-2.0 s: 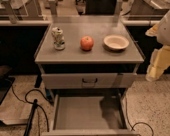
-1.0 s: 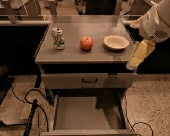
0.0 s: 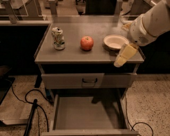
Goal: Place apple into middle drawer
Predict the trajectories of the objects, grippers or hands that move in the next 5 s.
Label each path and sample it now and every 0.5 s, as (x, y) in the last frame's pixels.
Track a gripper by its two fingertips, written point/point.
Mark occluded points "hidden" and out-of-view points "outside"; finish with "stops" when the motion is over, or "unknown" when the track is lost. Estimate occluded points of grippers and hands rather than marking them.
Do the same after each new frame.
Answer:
robot gripper with yellow fingers: (116, 66)/(122, 28) (111, 63)/(117, 28) (108, 63)/(113, 29) (103, 60)/(109, 29) (98, 59)/(105, 29) (94, 57)/(100, 29) (90, 56)/(96, 29) (89, 54)/(94, 29) (87, 53)/(92, 29) (86, 53)/(91, 31) (84, 53)/(89, 32)

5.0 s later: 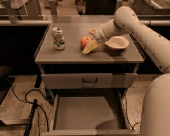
red apple: (87, 43) (86, 42) (86, 42) (86, 41) (86, 44) (87, 44) (89, 48) (92, 58) (96, 64) (98, 71) (95, 84)
robot gripper with yellow fingers: (84, 53)/(89, 32) (83, 49)/(87, 35) (83, 49)/(87, 35) (83, 49)/(86, 35) (83, 52)/(87, 37) (83, 53)/(88, 37) (84, 57)/(90, 41) (86, 66)/(93, 51) (88, 72)/(97, 57) (90, 79)/(99, 65) (88, 91)/(97, 79)

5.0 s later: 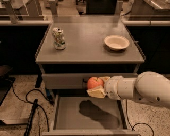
red apple: (95, 84) (93, 89) (91, 94) (90, 97) (90, 101) (89, 107) (88, 110) (89, 111) (89, 112) (88, 112) (88, 113)
robot gripper with yellow fingers: (88, 91)/(97, 79) (86, 96)/(95, 84) (85, 100)/(93, 90) (84, 103)/(92, 93) (83, 107)/(92, 98) (82, 112)/(91, 103) (82, 115)/(91, 108) (82, 115)/(91, 108) (83, 115)/(91, 109) (83, 116)/(90, 110) (82, 117)/(90, 111)

